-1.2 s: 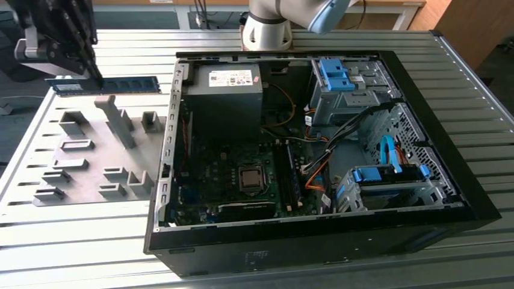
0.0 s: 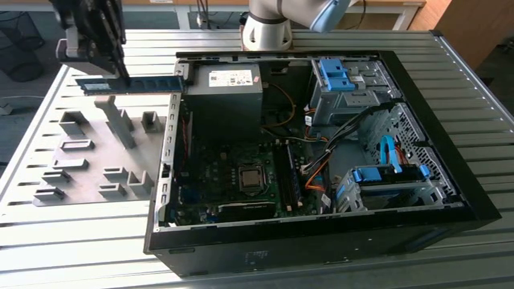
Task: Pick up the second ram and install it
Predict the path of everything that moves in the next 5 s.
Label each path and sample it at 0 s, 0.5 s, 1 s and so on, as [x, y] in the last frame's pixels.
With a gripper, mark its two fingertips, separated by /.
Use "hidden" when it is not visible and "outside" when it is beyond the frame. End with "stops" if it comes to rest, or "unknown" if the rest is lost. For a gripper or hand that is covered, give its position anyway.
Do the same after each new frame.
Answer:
blue RAM stick: [131, 85] [147, 85] [163, 85] [179, 85] [195, 85] [210, 84] [224, 84] [238, 84] [252, 84] [266, 84] [273, 84]
gripper: [120, 95]/[119, 97] [133, 95]/[133, 97] [148, 94]/[148, 96] [166, 94]/[166, 96] [183, 93]/[183, 95] [199, 93]/[199, 95] [212, 92]/[212, 94] [224, 92]/[224, 94] [238, 91]/[238, 94] [253, 91]/[254, 93] [267, 91]/[268, 93]

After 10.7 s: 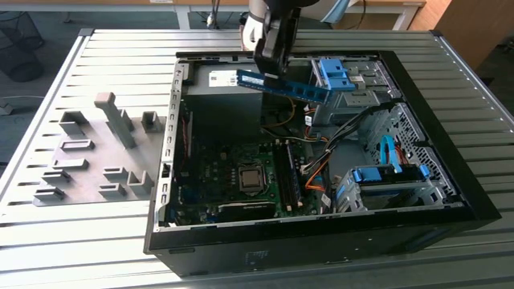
blue RAM stick: [284, 87] [283, 88] [282, 89] [282, 90] [282, 91] [282, 92] [281, 93] [281, 95] [280, 97] stops

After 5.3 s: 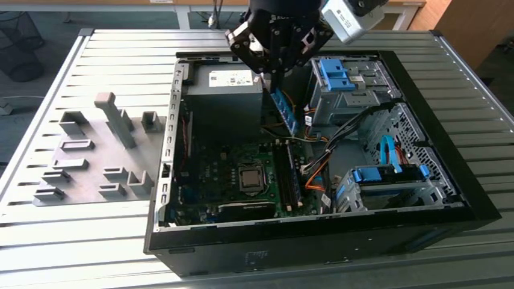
blue RAM stick: [279, 101] [279, 102] [279, 103] [279, 103] [279, 104] [280, 106] [280, 108] [280, 110] stops

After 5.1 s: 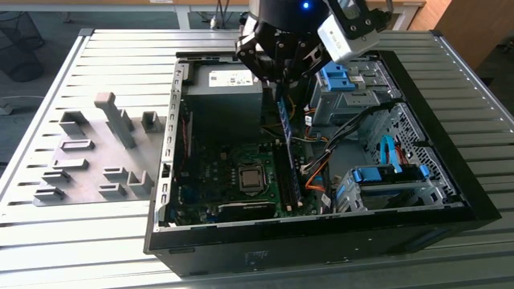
blue RAM stick: [283, 113] [283, 118] [283, 123] [283, 128] [283, 130] [283, 133] [283, 135] [284, 136] [284, 136] [285, 138] [286, 141]
gripper: [280, 103]/[277, 103] [281, 107]/[278, 108] [281, 112]/[278, 112] [280, 116]/[278, 116] [280, 119]/[277, 120] [281, 123]/[278, 123] [281, 125]/[279, 125] stops

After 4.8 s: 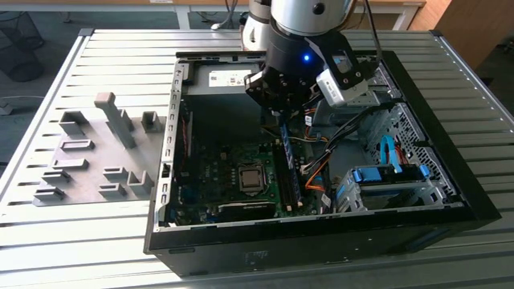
blue RAM stick: [286, 140] [286, 143] [285, 146] [285, 150] [285, 152] [286, 155] [286, 157] [287, 157] [287, 161] stops
gripper: [283, 127]/[281, 127] [283, 130]/[280, 130] [282, 134]/[280, 134] [282, 137]/[280, 138] [282, 141]/[280, 141] [283, 144]/[281, 144] [283, 146]/[281, 146] [284, 147]/[281, 147] [285, 149]/[282, 149] stops

